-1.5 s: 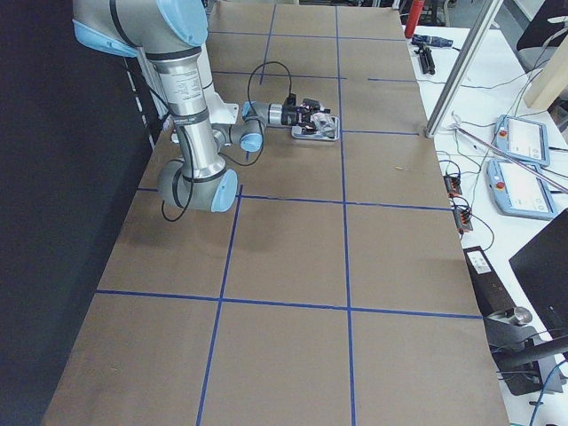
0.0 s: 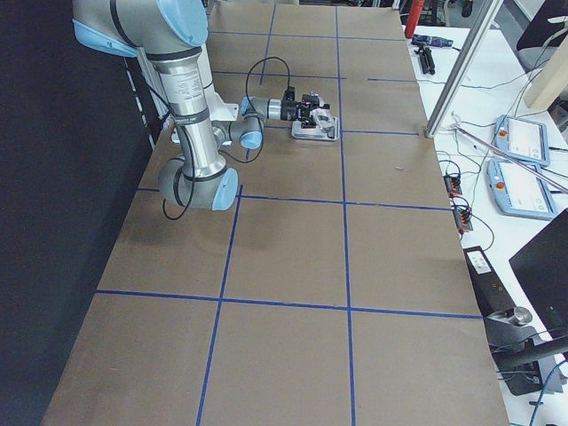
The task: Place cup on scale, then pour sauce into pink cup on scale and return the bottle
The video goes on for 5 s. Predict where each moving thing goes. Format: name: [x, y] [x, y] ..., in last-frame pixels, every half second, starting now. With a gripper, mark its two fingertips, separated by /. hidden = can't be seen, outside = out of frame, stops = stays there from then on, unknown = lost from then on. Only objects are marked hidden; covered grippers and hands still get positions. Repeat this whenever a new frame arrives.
clear glass sauce bottle: [323, 121] [322, 120] [321, 119] [321, 121] [325, 132] [327, 141] [329, 149] [330, 157] [331, 167] [332, 178] [330, 180]
robot's right gripper: [329, 121]/[330, 108] [328, 120]/[330, 109] [328, 119]/[331, 111] [328, 125]/[330, 121] [330, 134]/[334, 135] [334, 149]/[340, 154] [333, 155]/[339, 165] [335, 161]/[339, 174] [337, 172]/[341, 185] [337, 177]/[341, 190] [336, 179]/[340, 191]

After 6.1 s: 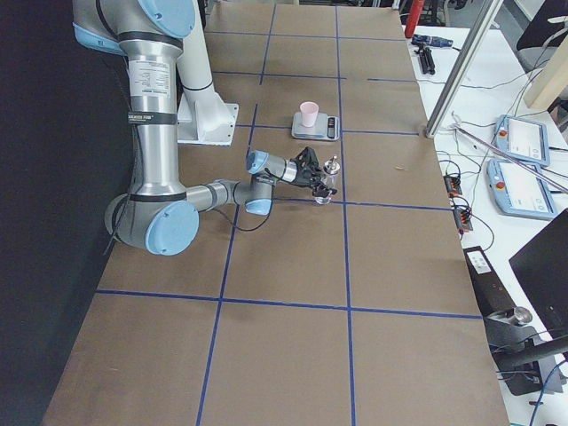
robot's right gripper: [331, 181]/[336, 193] [331, 180]/[336, 192] [331, 178]/[336, 190] [330, 177]/[336, 191] [329, 176]/[335, 193] [325, 173]/[331, 190] [316, 174]/[323, 192] [306, 176]/[312, 194] [292, 169]/[300, 187] [300, 158]/[308, 179] [320, 170]/[329, 195]

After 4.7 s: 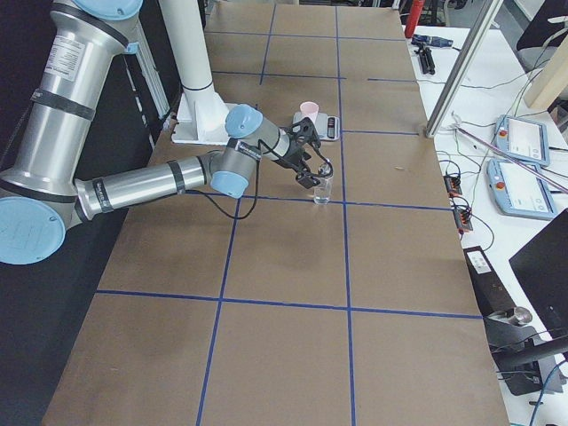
robot's right gripper: [309, 159]/[317, 183] [323, 178]/[332, 204] [320, 187]/[324, 214] [312, 208]/[319, 236] [300, 245]/[302, 275] [296, 260]/[296, 291] [294, 264]/[293, 295] [296, 261]/[295, 293] [303, 261]/[299, 292] stops

